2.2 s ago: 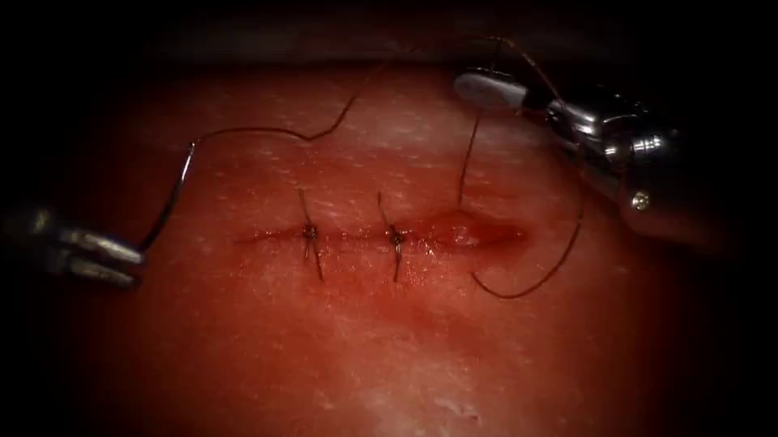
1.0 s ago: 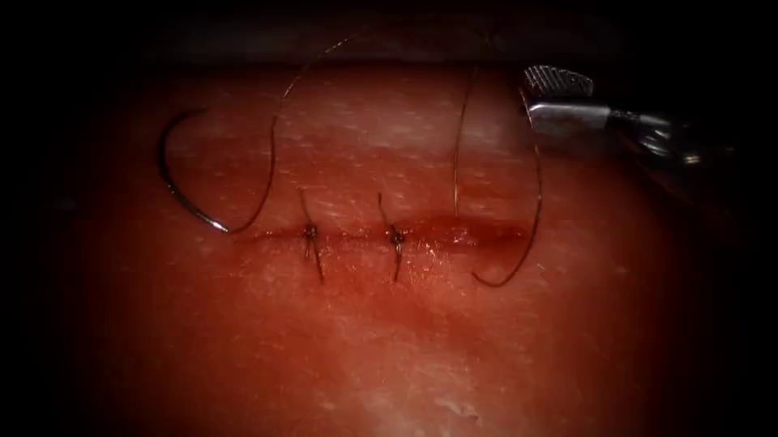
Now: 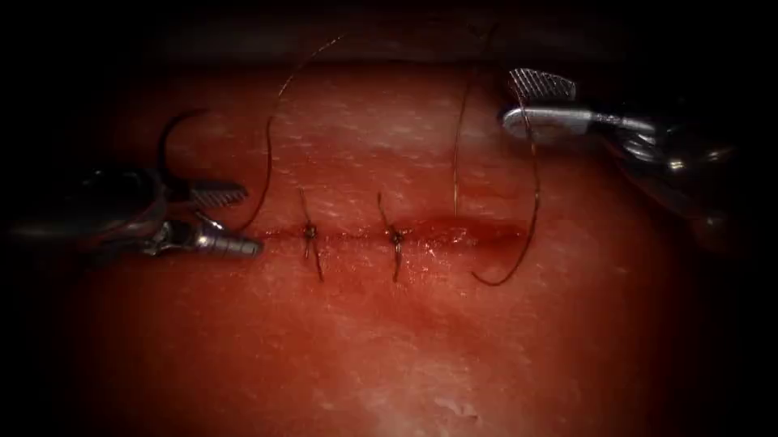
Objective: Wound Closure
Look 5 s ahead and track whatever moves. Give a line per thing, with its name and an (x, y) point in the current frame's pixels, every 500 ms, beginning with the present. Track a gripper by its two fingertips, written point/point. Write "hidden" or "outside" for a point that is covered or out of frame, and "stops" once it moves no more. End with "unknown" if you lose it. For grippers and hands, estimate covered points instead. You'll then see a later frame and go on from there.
curved suture needle: (180, 174) (168, 166) (197, 164) (238, 200) (265, 255) (239, 214) (233, 149) (285, 19) (260, 20) (286, 84) (342, 155)
thin dark suture thread: (413, 143) (405, 136) (415, 133) (444, 145) (474, 164) (467, 174) (462, 177) (460, 159) (453, 164) (470, 161) (492, 162)
left gripper: (247, 193)/(261, 249) (244, 196)/(251, 224) (286, 185)/(288, 194) (343, 225)/(346, 235) (390, 301)/(393, 314) (373, 292)/(374, 311) (371, 242)/(370, 265) (409, 75)/(407, 91) (366, 72)/(363, 83) (381, 140)/(379, 148) (441, 218)/(439, 229)
right gripper: (511, 76)/(502, 119) (498, 79)/(492, 122) (425, 106)/(421, 133) (376, 101)/(374, 117) (373, 66)/(371, 83) (385, 88)/(371, 135) (385, 121)/(364, 194) (348, 181)/(338, 262) (355, 180)/(355, 269) (381, 121)/(379, 205) (478, 87)/(447, 140)

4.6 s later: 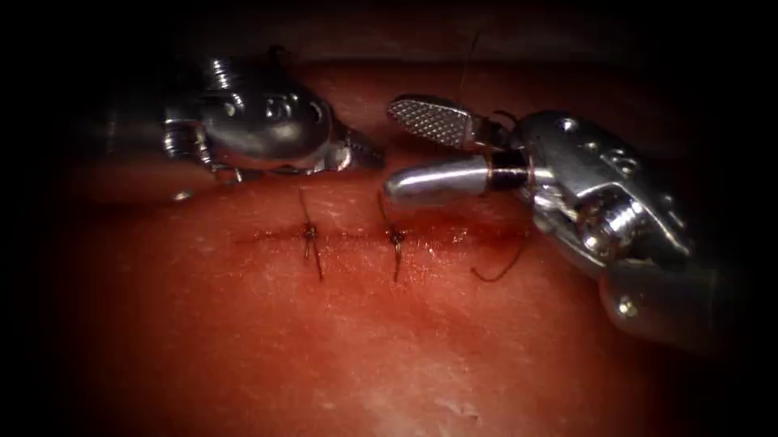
curved suture needle: (292, 101) (355, 169) (351, 159) (346, 148) hidden hidden hidden hidden hidden hidden hidden
thin dark suture thread: (474, 160) (496, 163) (489, 161) (482, 158) (477, 167) (469, 182) (470, 206) (472, 210) (478, 212) (477, 216) (470, 224)
left gripper: (384, 158)/(382, 165) (455, 233)/(453, 245) (447, 219)/(445, 231) (439, 204)/(437, 216) (412, 102)/(411, 113) outside outside outside outside outside outside
right gripper: (388, 107)/(384, 189) (501, 83)/(463, 127) (480, 74)/(456, 102) (460, 65)/(449, 77) (455, 118)/(448, 126) (462, 220)/(456, 230) (473, 318)/(467, 331) (473, 358)/(466, 372) (463, 384)/(456, 399) (459, 396)/(452, 411) (495, 370)/(468, 424)

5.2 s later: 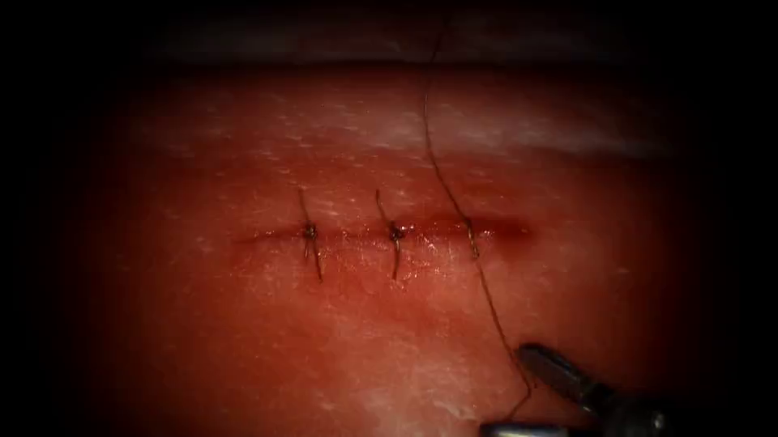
curved suture needle: hidden (322, 29) (259, 155) (346, 182) (353, 178) (360, 175) (367, 171) (362, 176) (339, 213) (303, 299) (267, 384)
thin dark suture thread: (467, 228) (477, 182) (490, 212) (504, 194) (505, 216) (506, 238) (507, 260) (501, 269) (495, 272) (487, 265) (479, 258)
left gripper: outside (374, 63)/(372, 80) (348, 209)/(345, 232) (438, 232)/(436, 251) (442, 227)/(440, 244) (446, 223)/(445, 238) (450, 218)/(449, 231) (442, 225)/(439, 237) (435, 229)/(433, 242) outside outside
right gripper: (519, 350)/(479, 431) (486, 215)/(445, 297) (433, 174)/(427, 187) (461, 96)/(456, 110) (471, 178)/(493, 209) (482, 260)/(530, 307) (492, 342)/(568, 405) (503, 369)/(546, 404) (513, 355)/(524, 365) (495, 271)/(503, 282) (477, 187)/(482, 198)

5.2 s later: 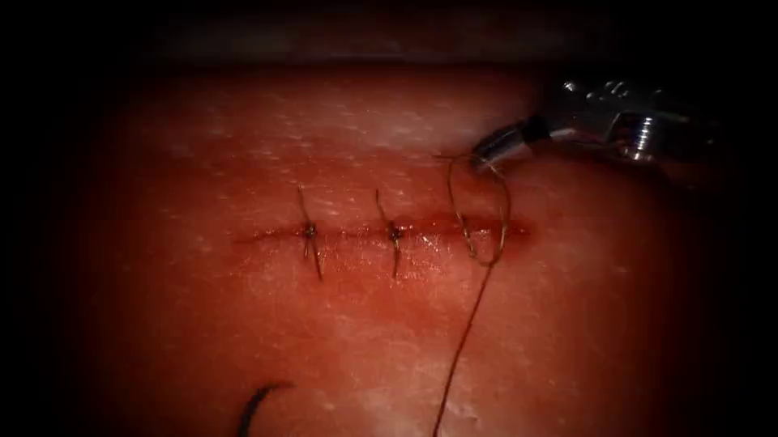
curved suture needle: (253, 419) hidden hidden hidden hidden (85, 316) (153, 238) (236, 163) (307, 178) (337, 206) (350, 209)
thin dark suture thread: (475, 255) (463, 252) (458, 259) (460, 273) (464, 288) (467, 303) (477, 238) (486, 172) (486, 182) (488, 198) (486, 199)
left gripper: outside outside outside outside outside outside outside (331, 218)/(330, 240) (391, 229)/(388, 244) (418, 261)/(415, 275) (430, 262)/(427, 277)
right gripper: (469, 153)/(474, 165) (461, 112)/(465, 125) (446, 120)/(449, 134) (481, 120)/(480, 148) (529, 118)/(523, 163) (576, 115)/(566, 178) (509, 143)/(501, 183) (432, 170)/(428, 185) (435, 165)/(431, 184) (450, 111)/(435, 137) (448, 99)/(412, 143)

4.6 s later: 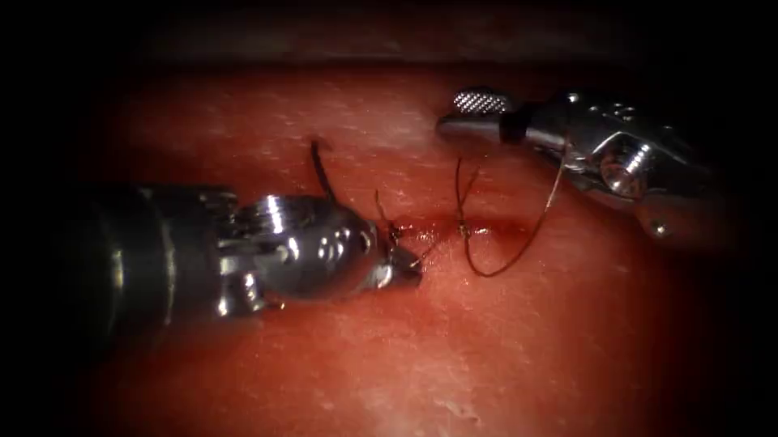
curved suture needle: (342, 212) (353, 208) (325, 172) (309, 151) hidden hidden hidden hidden hidden hidden hidden
thin dark suture thread: (489, 202) (485, 198) (484, 188) (469, 169) (450, 152) (455, 161) (452, 166) (451, 169) (450, 187) (450, 198) (459, 206)
left gripper: (422, 268)/(418, 283) (432, 261)/(429, 276) (405, 223)/(403, 236) (364, 122)/(362, 134) (326, 5)/(323, 16) outside outside outside outside outside outside
right gripper: (453, 98)/(436, 125) (446, 100)/(406, 148) (450, 104)/(431, 129) (463, 124)/(457, 135) (477, 171)/(472, 183) (470, 227)/(463, 241) (461, 277)/(453, 291) (455, 308)/(447, 323) (462, 327)/(451, 370) (491, 276)/(471, 358) (506, 171)/(479, 245)

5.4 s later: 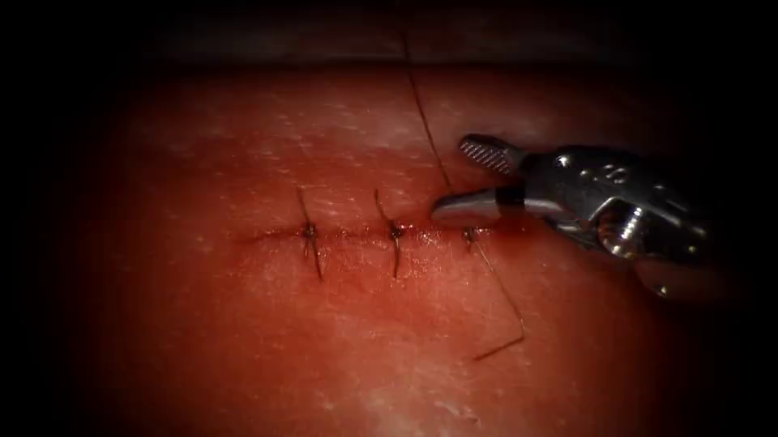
thin dark suture thread: (459, 206) (459, 206) (459, 206) (469, 227) (486, 258) (492, 269) stops
left gripper: outside outside outside outside outside outside (447, 44)/(435, 53) (390, 110)/(390, 161) (382, 180)/(392, 251) (445, 256)/(467, 315) (496, 317)/(528, 367)
right gripper: (461, 143)/(432, 212) (412, 143)/(382, 205) (392, 141)/(363, 203) (386, 148)/(372, 180) (534, 137)/(513, 180) (647, 128)/(622, 189) (675, 131)/(656, 189) (669, 125)/(649, 182) (661, 124)/(637, 183) (648, 130)/(618, 197) (637, 135)/(603, 208)

